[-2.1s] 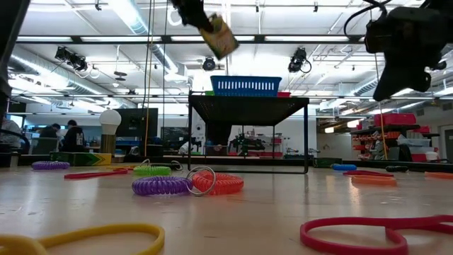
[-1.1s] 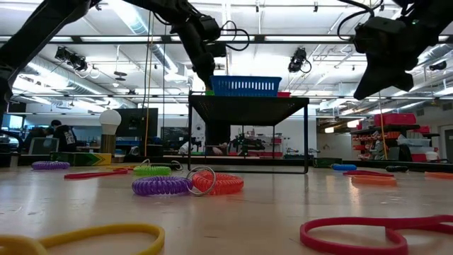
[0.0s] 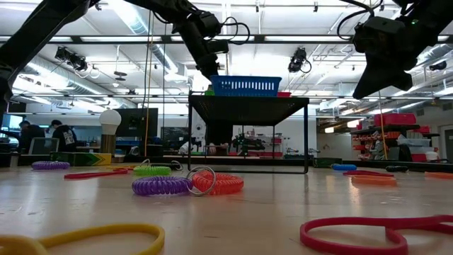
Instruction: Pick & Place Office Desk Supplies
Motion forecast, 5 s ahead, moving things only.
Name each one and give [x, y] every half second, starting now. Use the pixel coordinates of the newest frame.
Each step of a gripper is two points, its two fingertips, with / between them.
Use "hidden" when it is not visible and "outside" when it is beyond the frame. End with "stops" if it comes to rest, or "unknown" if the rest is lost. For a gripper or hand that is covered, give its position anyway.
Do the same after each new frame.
robot's left gripper: [221, 86]/[222, 86] [225, 83]/[226, 83] [224, 83]/[225, 83] [225, 71]/[228, 70] [224, 86]/[226, 85] [223, 87]/[224, 86] [224, 86]/[225, 86] [222, 84]/[224, 84] [215, 68]/[218, 67] [221, 49]/[221, 48] [207, 81]/[208, 81]
robot's right gripper: [354, 98]/[354, 98] [354, 98]/[355, 98] [354, 98]/[355, 98] [354, 98]/[354, 98] [353, 98]/[353, 98] [353, 98]/[353, 98] [353, 98]/[353, 98] [353, 98]/[353, 98] [353, 98]/[353, 98] [342, 94]/[342, 94] [338, 96]/[339, 97]

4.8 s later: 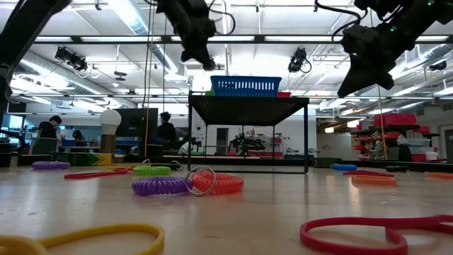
robot's left gripper: [211, 65]/[211, 65] [192, 103]/[192, 103] [204, 108]/[204, 108] [207, 104]/[207, 104] [204, 98]/[204, 98] [194, 72]/[195, 71] [196, 67]/[196, 66] [183, 59]/[183, 59] [165, 67]/[165, 66] [164, 75]/[164, 74] [163, 75]/[163, 75]
robot's right gripper: [339, 95]/[339, 95] [338, 96]/[338, 96] [338, 96]/[338, 96] [338, 96]/[338, 96] [337, 95]/[337, 95] [336, 94]/[336, 95] [363, 123]/[363, 123] [363, 112]/[364, 112] [353, 114]/[353, 114] [316, 114]/[315, 119] [242, 153]/[247, 158]

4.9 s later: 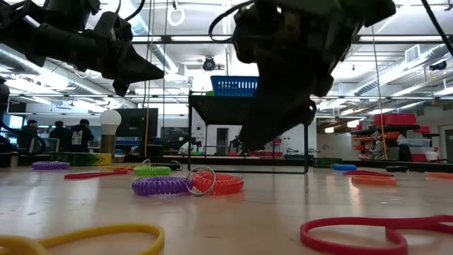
red coil keychain: [217, 183] [230, 157] [242, 131] [262, 80] [273, 73] hidden hidden hidden hidden hidden hidden
robot's left gripper: [164, 74]/[164, 74] [162, 80]/[162, 80] [161, 83]/[161, 83] [161, 85]/[162, 85] [161, 87]/[161, 87] [159, 89]/[159, 89] [160, 87]/[160, 87] [158, 83]/[158, 83] [153, 64]/[153, 64] [106, 94]/[107, 93] [96, 135]/[98, 134]
robot's right gripper: [246, 142]/[250, 149] [228, 182]/[232, 184] [251, 158]/[251, 159] [274, 38]/[274, 38] [278, 75]/[279, 76] [269, 96]/[269, 96] [262, 94]/[268, 96] [265, 68]/[265, 68] [289, 55]/[289, 55] [294, 55]/[294, 55] [292, 53]/[293, 53]

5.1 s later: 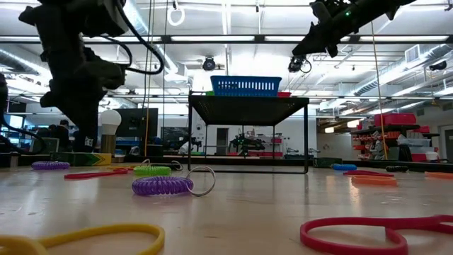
purple coil keychain: [50, 166] [50, 166] [50, 166] [50, 166] [116, 117] [181, 68] [234, 29] [235, 27] [236, 24] [236, 22] [240, 27]
robot's left gripper: [93, 138]/[94, 138] [79, 145]/[85, 144] [58, 148]/[67, 147] [52, 172]/[60, 173] [111, 128]/[111, 128] [207, 12]/[207, 11] [239, 18]/[239, 17] [242, 17]/[242, 16] [242, 14]/[242, 13] [241, 10]/[241, 9] [239, 10]/[239, 9]
robot's right gripper: [293, 53]/[293, 53] [292, 53]/[293, 53] [292, 53]/[293, 53] [292, 53]/[293, 53] [292, 53]/[293, 54] [281, 49]/[281, 49] [248, 32]/[247, 36] [241, 25]/[239, 28] [239, 18]/[237, 21] stops

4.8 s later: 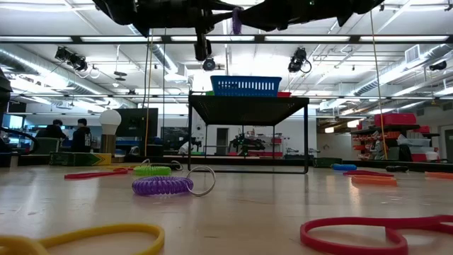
purple coil keychain: [236, 21] [246, 35] [255, 48] hidden hidden hidden hidden hidden hidden hidden hidden
robot's left gripper: [240, 11]/[240, 9] [240, 13]/[239, 8] [210, 32]/[211, 20] [198, 51]/[198, 51] [194, 64]/[195, 62] [191, 85]/[192, 84] [184, 99]/[184, 99] [137, 130]/[139, 127] [109, 163]/[114, 161] [122, 168]/[128, 169] [108, 178]/[116, 179]
robot's right gripper: [239, 16]/[236, 19] [239, 20]/[238, 22] [250, 44]/[250, 45] [268, 90]/[269, 90] [267, 84]/[273, 87] [292, 59]/[292, 60] [324, 34]/[324, 35] [338, 52]/[338, 52] [345, 68]/[344, 68] [345, 65]/[345, 65] [340, 58]/[340, 58]

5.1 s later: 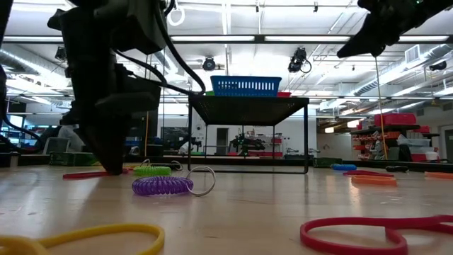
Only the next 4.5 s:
red rubber band: [96, 174] [96, 145] [147, 117] [198, 89] [239, 67] hidden hidden hidden hidden hidden
robot's left gripper: [107, 176]/[110, 177] [111, 118]/[111, 118] [171, 24]/[171, 24] outside [247, 51]/[247, 51] [246, 68]/[251, 63] [241, 72]/[248, 62] [192, 67]/[194, 66] [116, 115]/[119, 115] [106, 141]/[117, 144]
robot's right gripper: [338, 55]/[338, 56] [332, 47]/[332, 48] [331, 45]/[331, 46] [331, 46]/[331, 46] [329, 43]/[329, 44] [329, 43]/[329, 44] [329, 44]/[330, 45] [329, 45]/[330, 45] [329, 46]/[329, 46] [321, 55]/[321, 56]

